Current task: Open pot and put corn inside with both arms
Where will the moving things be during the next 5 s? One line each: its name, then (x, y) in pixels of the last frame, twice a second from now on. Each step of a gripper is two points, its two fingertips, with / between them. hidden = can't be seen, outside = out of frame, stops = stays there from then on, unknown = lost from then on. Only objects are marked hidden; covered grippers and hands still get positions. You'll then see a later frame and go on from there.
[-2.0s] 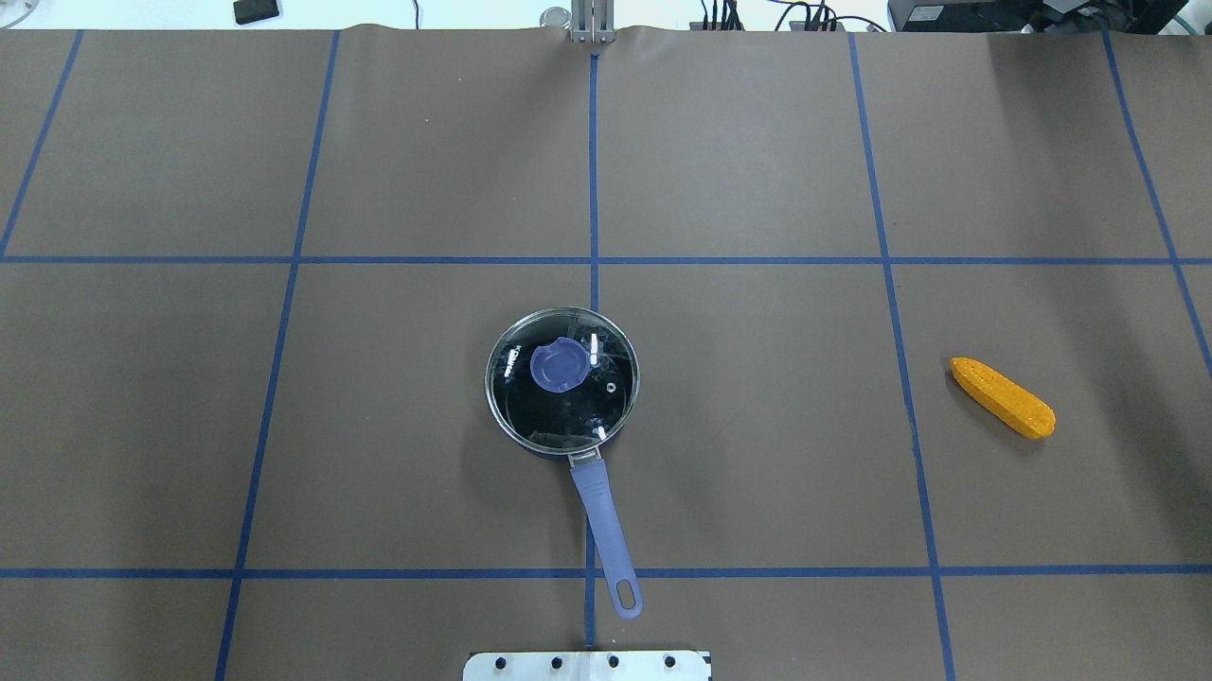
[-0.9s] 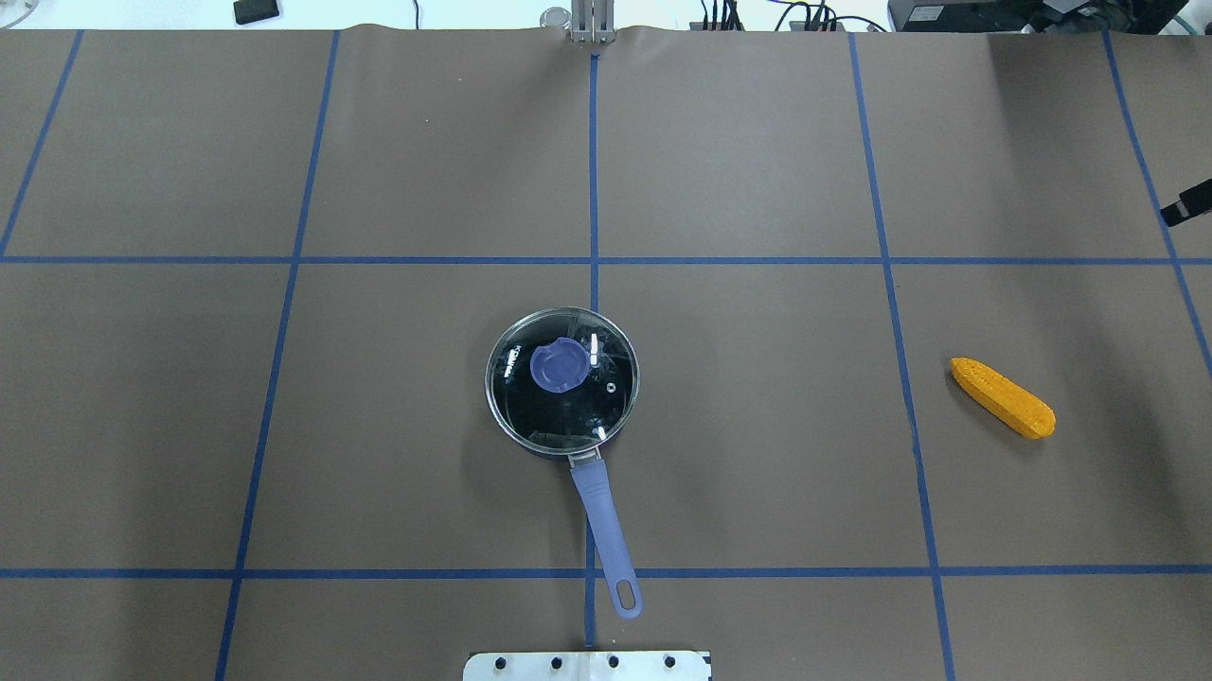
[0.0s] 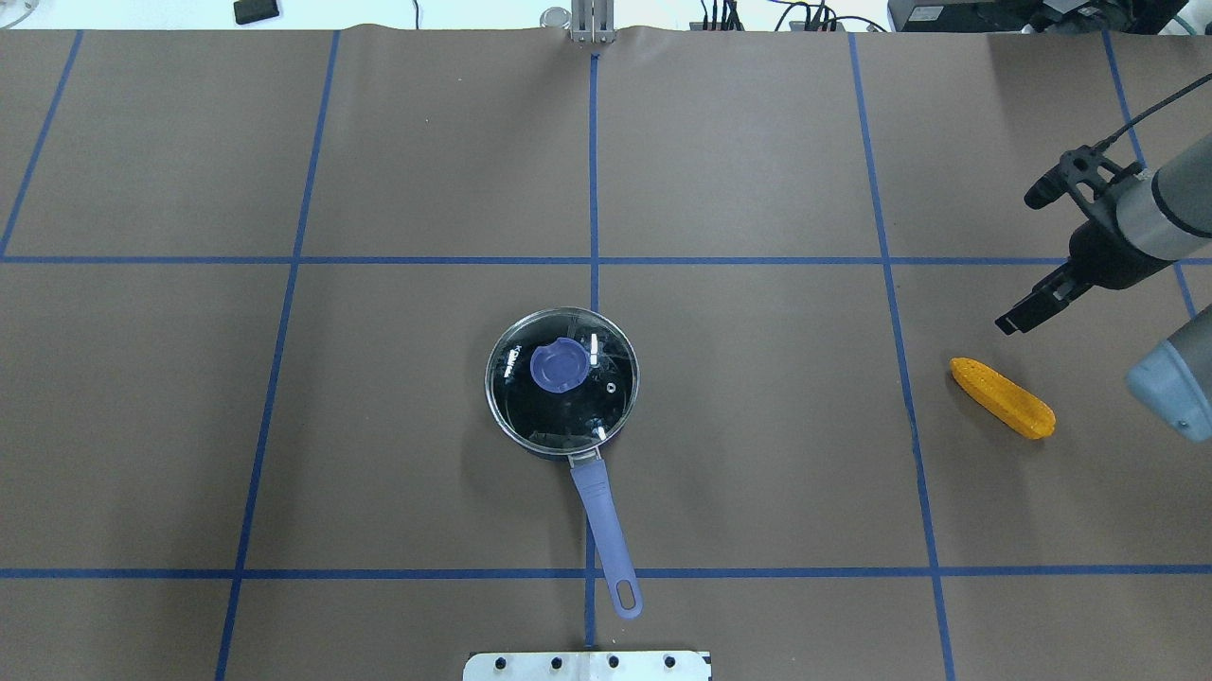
yellow corn cob: (1002, 397) (1002, 397) (1002, 397) (1002, 397) (1002, 398) (1001, 400) (997, 384) (985, 335) (961, 304) (939, 274) (937, 272)
robot's left gripper: outside outside (24, 278)/(97, 245) (88, 267)/(173, 234) (172, 283)/(260, 251) (188, 284)/(276, 251) (223, 298)/(312, 266) (315, 318)/(403, 287) (428, 348)/(513, 323) (494, 348)/(577, 326) (519, 342)/(598, 322)
robot's right gripper: (1002, 327)/(1046, 289) (982, 371)/(1023, 326) (988, 397)/(1027, 350) (981, 407)/(1014, 365) (978, 406)/(1000, 376) (979, 405)/(996, 382) (979, 398)/(995, 377) (956, 329)/(975, 310) (920, 282)/(941, 264) (914, 276)/(935, 258) (911, 274)/(932, 256)

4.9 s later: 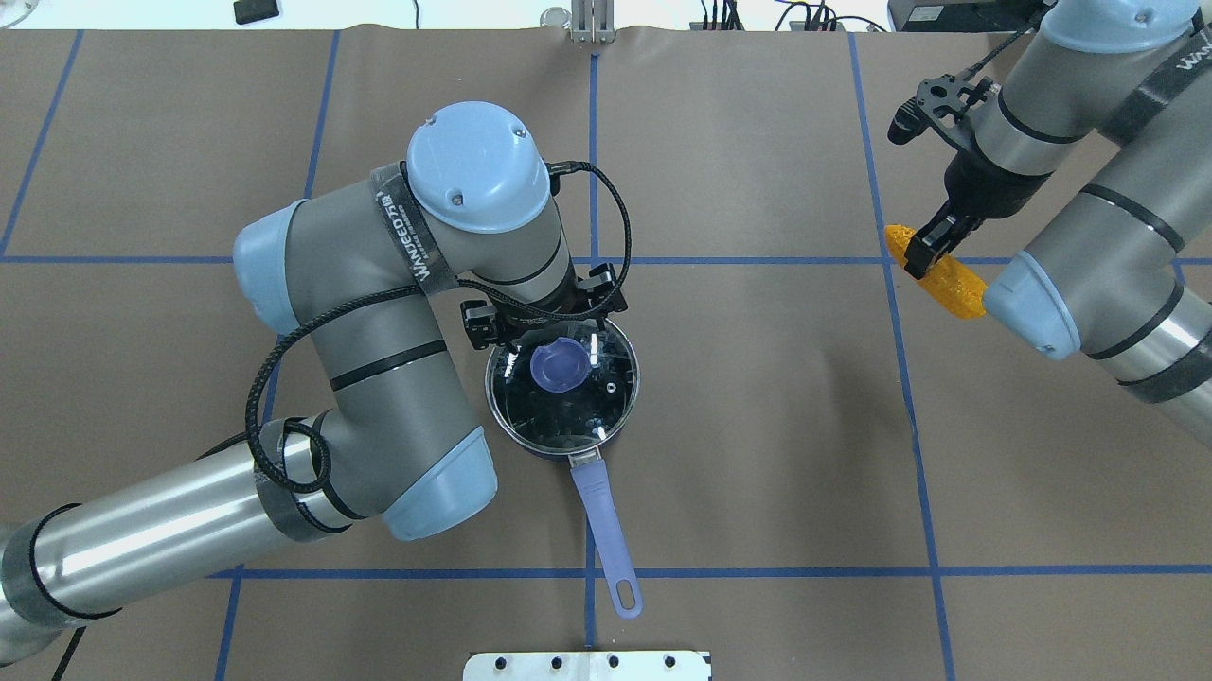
yellow corn cob: (937, 272) (937, 271) (937, 270) (936, 271) (923, 273) (872, 277) (822, 281) (740, 311) (660, 360) (606, 377) (585, 388)
glass lid with blue knob: (562, 380) (562, 380) (562, 380) (562, 381) (546, 383) (474, 388) (402, 392) (301, 375) (220, 354) (196, 357) (182, 359)
robot's left gripper: (518, 343)/(597, 322) (520, 353)/(598, 334) (521, 371)/(597, 354) (528, 379)/(594, 366) (537, 379)/(591, 368) (487, 391)/(544, 381) (378, 392)/(437, 391) (269, 367)/(324, 372) (183, 344)/(237, 353) (159, 347)/(208, 356) (148, 349)/(197, 358)
robot's right gripper: (912, 274)/(932, 256) (911, 274)/(932, 256) (911, 274)/(932, 256) (910, 274)/(931, 257) (908, 275)/(929, 258) (887, 265)/(909, 249) (802, 273)/(827, 259) (711, 303)/(739, 291) (630, 349)/(661, 338) (572, 363)/(603, 353) (557, 374)/(588, 364)

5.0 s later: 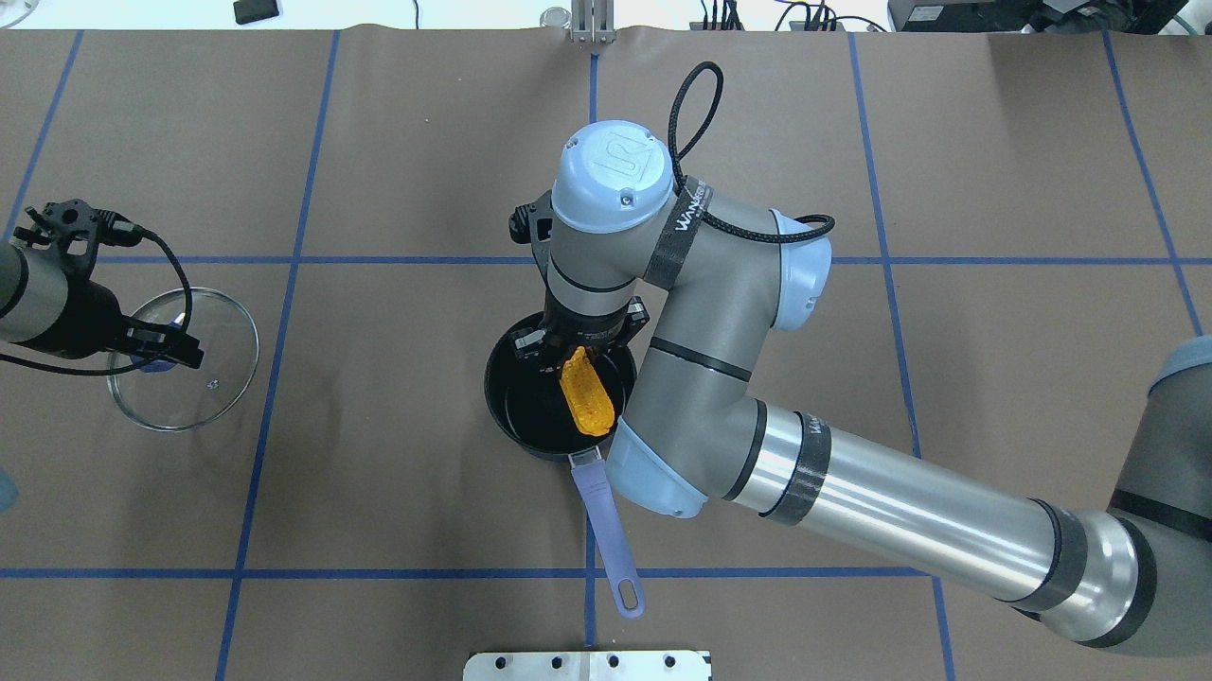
yellow corn cob: (585, 388) (573, 386) (551, 394) (538, 397) stops
glass lid with blue knob: (182, 359) (161, 358) (154, 361) (159, 363) (163, 363) stops
robot's left gripper: (148, 349)/(197, 358) (125, 347)/(174, 359) (121, 350)/(169, 361) (126, 353)/(174, 364) (132, 353)/(178, 364) (136, 351)/(182, 361) (136, 351)/(183, 361) (130, 349)/(184, 361) (109, 334)/(177, 348) outside/(31, 286) outside
robot's right gripper: (557, 374)/(588, 364) (546, 371)/(577, 361) (530, 372)/(584, 353) (522, 362)/(593, 337) (521, 357)/(592, 333) (521, 356)/(593, 332) (526, 355)/(596, 331) (534, 342)/(604, 320) (572, 289)/(645, 273) (686, 216)/(759, 208) (865, 165)/(930, 155)

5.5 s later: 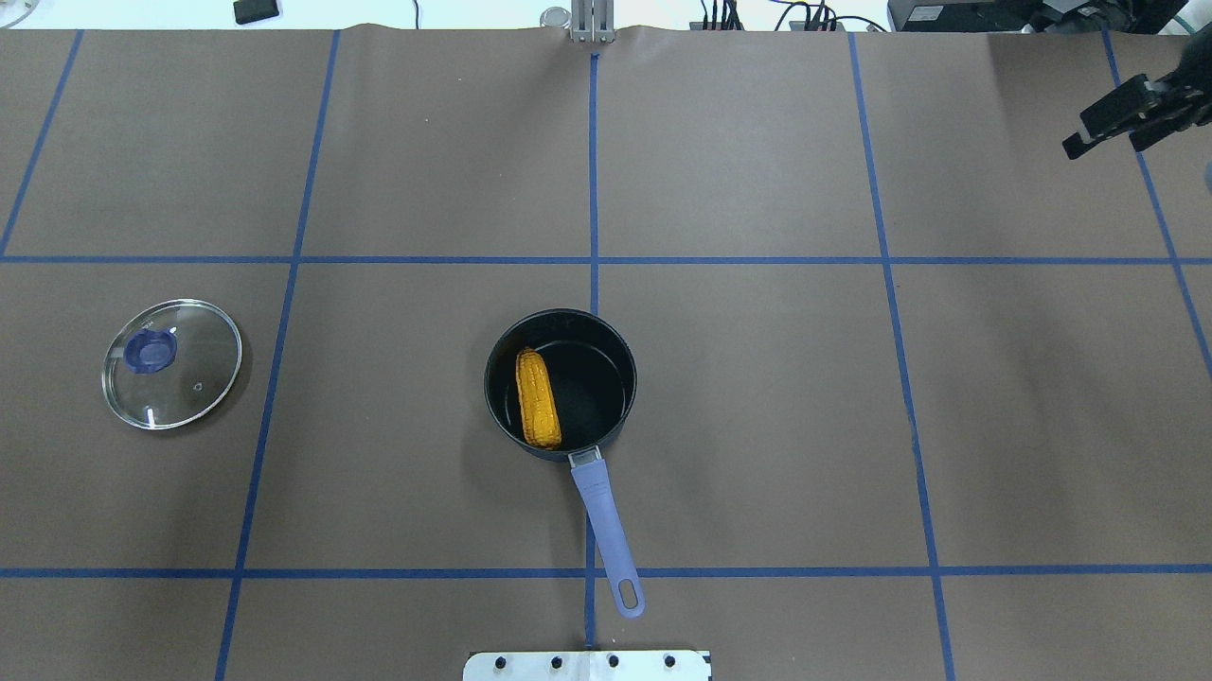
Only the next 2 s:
robot's right gripper: (1068, 155)/(1130, 147) outside outside outside outside

